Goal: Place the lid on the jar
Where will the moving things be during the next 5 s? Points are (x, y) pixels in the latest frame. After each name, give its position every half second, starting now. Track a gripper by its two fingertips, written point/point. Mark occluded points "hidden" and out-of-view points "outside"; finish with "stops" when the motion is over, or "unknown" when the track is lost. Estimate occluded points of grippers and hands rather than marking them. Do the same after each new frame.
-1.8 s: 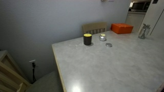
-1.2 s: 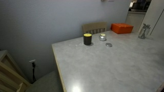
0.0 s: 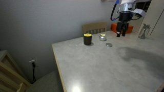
gripper: (123, 36)/(119, 37) (121, 34)/(116, 36) (117, 41)/(112, 43) (117, 42)/(112, 44) (117, 43)/(110, 46) (116, 43)/(109, 45) (115, 43)/(108, 45) (114, 42)/(107, 44) (112, 43)/(106, 45) (112, 44)/(105, 46) (110, 44)/(105, 46)

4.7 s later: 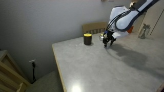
silver lid: (108, 45) (109, 40) (110, 34) (110, 30) (108, 31) (106, 32) (105, 33) (106, 33) (104, 34) (103, 35) (103, 35)
gripper: (111, 44)/(105, 46) (110, 44)/(106, 45) (112, 34)/(107, 35) (112, 29)/(108, 31) (113, 28)/(110, 29) (109, 29)/(106, 30) (106, 33)/(103, 35) (108, 32)/(105, 34) (106, 32)/(103, 34) stops

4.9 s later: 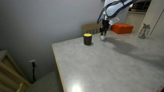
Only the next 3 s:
gripper: (105, 33)/(102, 35) (105, 33)/(102, 35) (104, 34)/(101, 35) (104, 34)/(101, 35) (104, 34)/(101, 36) (104, 36)/(101, 38) (104, 36)/(100, 38)

